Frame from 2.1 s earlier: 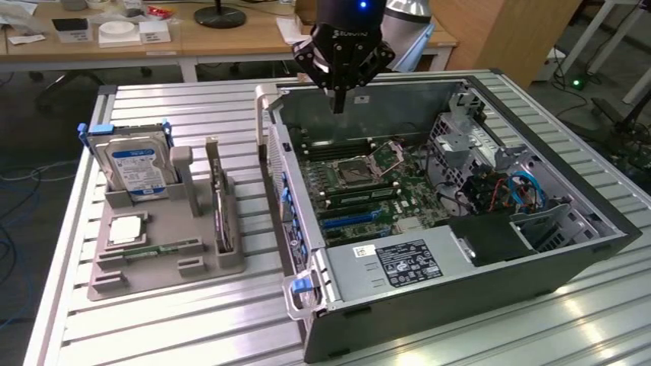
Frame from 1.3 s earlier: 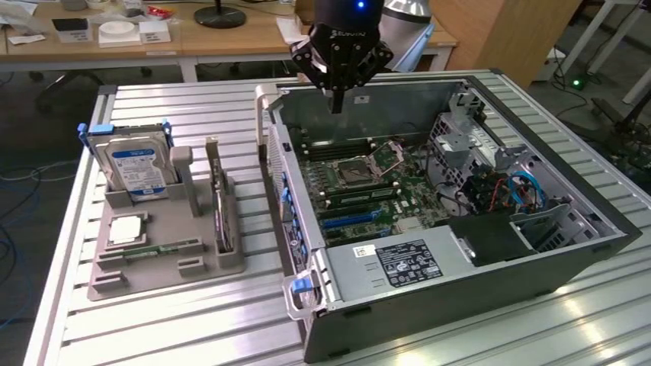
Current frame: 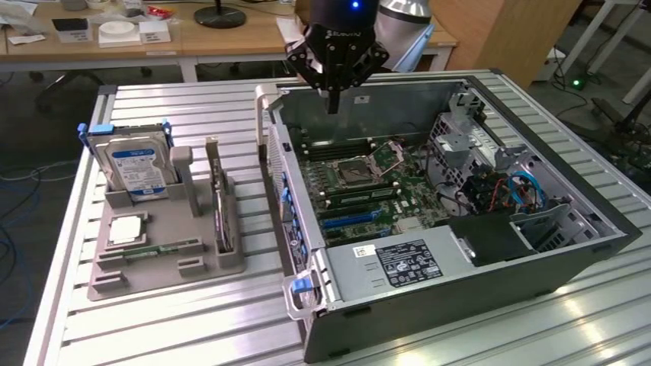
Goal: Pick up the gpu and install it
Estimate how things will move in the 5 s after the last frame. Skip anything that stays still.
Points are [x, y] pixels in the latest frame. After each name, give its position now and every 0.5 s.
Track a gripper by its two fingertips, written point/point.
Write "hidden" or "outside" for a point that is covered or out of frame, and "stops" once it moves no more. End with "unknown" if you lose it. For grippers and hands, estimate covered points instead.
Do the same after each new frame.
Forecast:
gripper: [330, 111]/[330, 111] [329, 111]/[328, 111] [327, 111]/[327, 111] [326, 112]/[326, 112] [324, 112]/[324, 112] [323, 112]/[322, 112] [321, 112]/[321, 112] [319, 112]/[319, 112] [318, 112]/[318, 112] stops

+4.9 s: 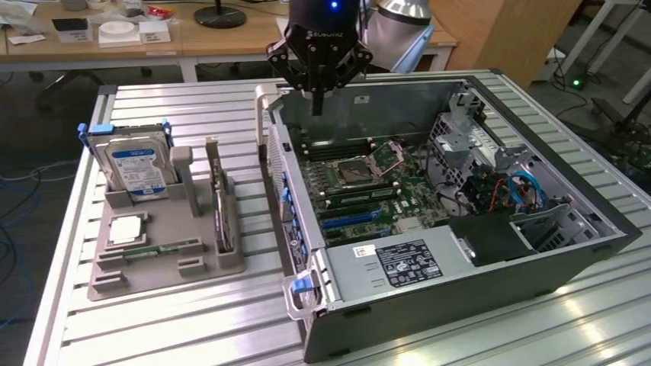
gripper: [315, 113]/[314, 113] [313, 113]/[313, 113] [311, 113]/[311, 113] [309, 113]/[309, 113] [307, 114]/[307, 114] [305, 114]/[305, 114] [302, 114]/[302, 114] [299, 114]/[299, 114] [297, 115]/[297, 115] stops

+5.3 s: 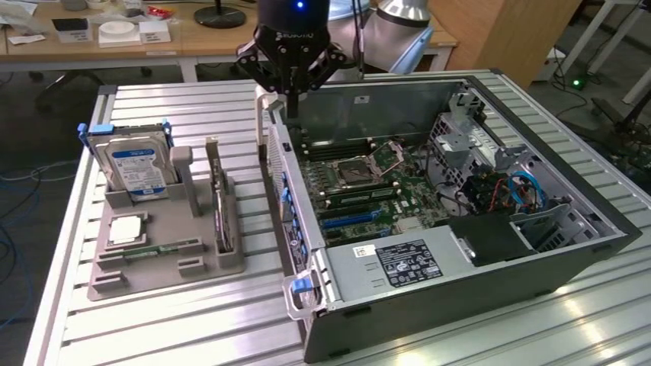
gripper: [290, 115]/[290, 115] [287, 116]/[287, 116] [285, 116]/[285, 116] [283, 116]/[283, 116] [281, 117]/[281, 117] [278, 117]/[278, 117] [276, 117]/[276, 117] [274, 117]/[274, 117] [273, 118]/[272, 118] stops

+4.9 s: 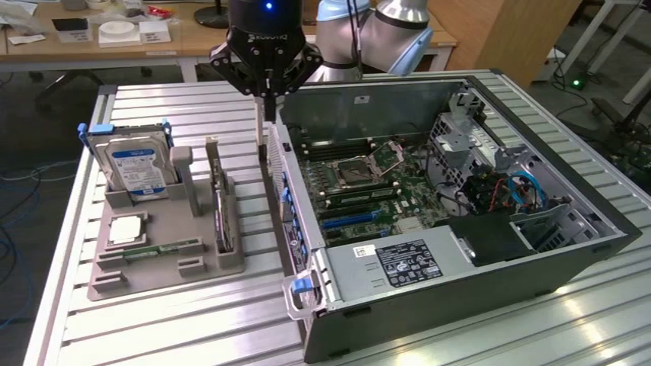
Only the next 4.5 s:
gripper: [269, 118]/[269, 118] [267, 119]/[267, 119] [265, 119]/[265, 119] [262, 120]/[262, 120] [259, 120]/[259, 120] [257, 121]/[257, 121] [254, 121]/[254, 121] [251, 122]/[251, 122] [249, 122]/[249, 122] [246, 123]/[246, 123]

